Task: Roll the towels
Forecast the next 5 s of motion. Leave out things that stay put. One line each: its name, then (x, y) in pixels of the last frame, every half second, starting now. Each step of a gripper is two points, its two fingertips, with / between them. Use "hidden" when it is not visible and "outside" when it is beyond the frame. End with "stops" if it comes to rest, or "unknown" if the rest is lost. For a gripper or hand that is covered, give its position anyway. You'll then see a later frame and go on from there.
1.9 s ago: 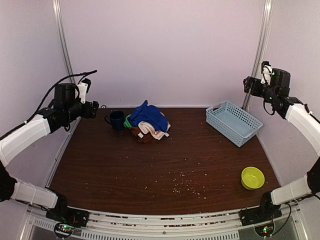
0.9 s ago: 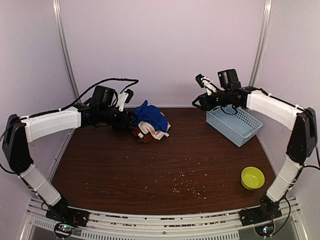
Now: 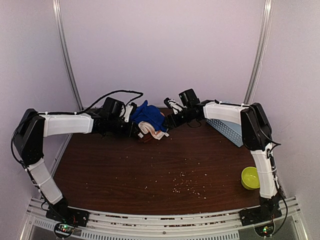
blue towel: (149, 116) (149, 116) (152, 115) (158, 94) (164, 82) (153, 105) (151, 137) (155, 171) (157, 170) stops
orange patterned towel: (154, 127) (154, 127) (155, 127) (160, 121) (160, 115) stops
rust brown towel: (142, 131) (142, 131) (143, 131) (145, 125) (146, 118) stops
left gripper: (141, 130)/(137, 137) (143, 133)/(139, 140) (145, 135)/(143, 143) (150, 126)/(148, 134) (148, 118)/(145, 127) (132, 111)/(130, 121) (118, 108)/(116, 119) (110, 112)/(106, 122) (116, 137)/(113, 144) (118, 150)/(113, 154) (119, 158)/(114, 161)
right gripper: (163, 123)/(167, 130) (163, 123)/(167, 127) (164, 109)/(166, 111) (164, 71)/(165, 73) (169, 54)/(169, 56) (154, 82)/(154, 84) (164, 106)/(164, 109) (193, 128)/(195, 131) (209, 141)/(213, 144) (208, 156)/(210, 160) (206, 166)/(207, 170)

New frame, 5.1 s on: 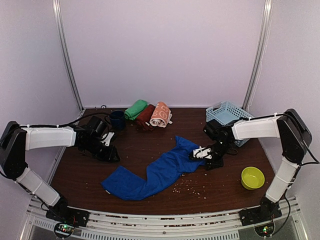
blue towel: (157, 170) (157, 170) (156, 171) (153, 172) (154, 172) (155, 172) (155, 172) (158, 157) (161, 128) (150, 133) (152, 168)
left gripper: (119, 158)/(114, 161) (119, 159)/(114, 162) (119, 161)/(113, 164) (117, 160)/(111, 163) (111, 167)/(105, 170) (104, 177)/(98, 178) (105, 185)/(102, 186) (100, 160)/(99, 161) (88, 113)/(88, 115) (77, 114)/(77, 116) (74, 116)/(73, 118)
right gripper: (205, 166)/(207, 170) (205, 165)/(206, 168) (205, 163)/(206, 165) (200, 142)/(202, 143) (203, 137)/(204, 139) (206, 136)/(207, 137) (206, 136)/(207, 137) (214, 117)/(215, 119) (229, 86)/(229, 88) (236, 102)/(237, 104) (234, 126)/(236, 128)

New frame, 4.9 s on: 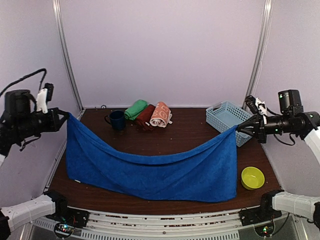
blue towel: (151, 169) (158, 164) (161, 162) (161, 162) (160, 162) (157, 164) (157, 165) (157, 165) stops
left gripper: (70, 114)/(69, 116) (90, 125)/(86, 128) (100, 153)/(95, 156) (103, 172)/(99, 174) (102, 178)/(99, 180) (94, 182)/(91, 183) (92, 157)/(90, 158) (97, 152)/(94, 153) (93, 176)/(91, 177) (89, 187)/(87, 188) (88, 183)/(85, 183)
right gripper: (237, 127)/(237, 129) (225, 121)/(230, 125) (225, 139)/(232, 142) (226, 156)/(232, 158) (223, 165)/(228, 168) (225, 172)/(229, 175) (223, 170)/(228, 172) (226, 176)/(229, 178) (229, 183)/(232, 185) (230, 181)/(233, 183) (226, 165)/(230, 166)

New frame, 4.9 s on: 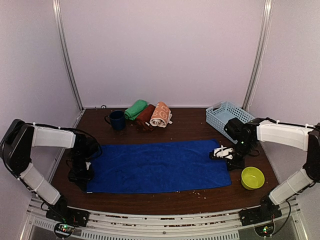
left gripper: (86, 190)/(84, 190) (91, 163)/(86, 164) (95, 140)/(87, 142) (93, 139)/(85, 140) (92, 140)/(84, 142) (92, 141)/(84, 143) (95, 143)/(86, 145) (95, 144)/(88, 146) (94, 146)/(90, 146) (93, 146)/(91, 146) (92, 141)/(90, 141)
right gripper: (227, 169)/(231, 170) (221, 154)/(227, 155) (214, 140)/(221, 142) (211, 138)/(216, 139) (210, 138)/(215, 139) (210, 141)/(214, 141) (211, 141)/(214, 142) (211, 140)/(214, 142) (211, 140)/(214, 142) (211, 140)/(214, 142) (214, 137)/(216, 138)

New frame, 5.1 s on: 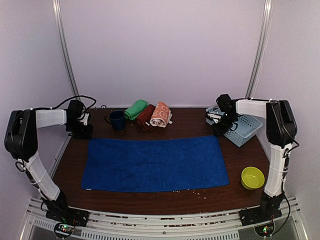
blue towel: (155, 164) (156, 161) (157, 157) (157, 163) (158, 168) (158, 168) (158, 169) stops
left gripper: (91, 138)/(89, 139) (90, 135)/(88, 136) (88, 132)/(87, 133) (87, 146)/(85, 147) (85, 157)/(83, 158) (85, 161)/(83, 162) (84, 163)/(82, 164) (83, 165)/(81, 166) (84, 168)/(82, 169) (82, 170)/(80, 170) (81, 169)/(77, 170)
right gripper: (214, 135)/(217, 136) (217, 132)/(219, 134) (220, 130)/(222, 131) (225, 139)/(227, 140) (227, 149)/(229, 151) (227, 157)/(229, 159) (227, 161)/(229, 163) (228, 164)/(230, 166) (227, 167)/(229, 169) (227, 170)/(229, 171) (230, 170)/(234, 171)

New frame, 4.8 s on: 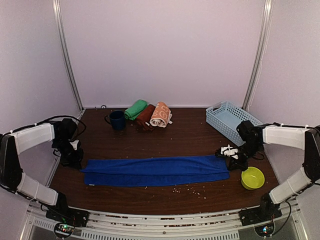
blue towel: (157, 171) (157, 171) (157, 171) (157, 170) (158, 169) (158, 168) (158, 166) (157, 162) stops
left gripper: (81, 169)/(79, 170) (81, 170)/(74, 171) (101, 159)/(95, 160) (104, 154)/(98, 155) (100, 149)/(92, 151) (96, 145)/(87, 147) (96, 161)/(91, 162) (95, 152)/(89, 153) (94, 151)/(86, 152) (94, 161)/(89, 162) (94, 163)/(90, 164)
right gripper: (228, 169)/(230, 170) (232, 171)/(240, 171) (211, 160)/(218, 162) (208, 153)/(214, 155) (211, 147)/(217, 150) (214, 141)/(221, 145) (216, 145)/(223, 148) (218, 153)/(223, 155) (220, 152)/(225, 155) stops

